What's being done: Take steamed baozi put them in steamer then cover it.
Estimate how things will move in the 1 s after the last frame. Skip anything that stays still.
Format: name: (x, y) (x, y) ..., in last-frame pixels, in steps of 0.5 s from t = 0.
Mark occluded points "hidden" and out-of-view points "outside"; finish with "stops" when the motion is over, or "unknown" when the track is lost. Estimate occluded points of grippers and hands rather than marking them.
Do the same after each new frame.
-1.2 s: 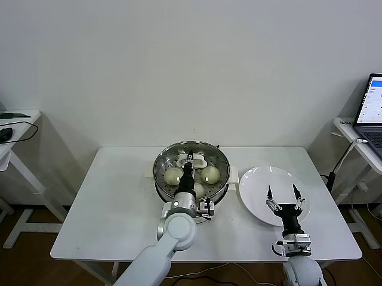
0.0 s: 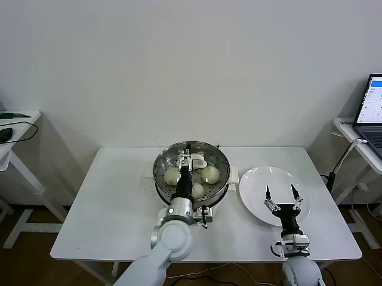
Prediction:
robot's left gripper: (190, 157) (175, 159) (127, 169)

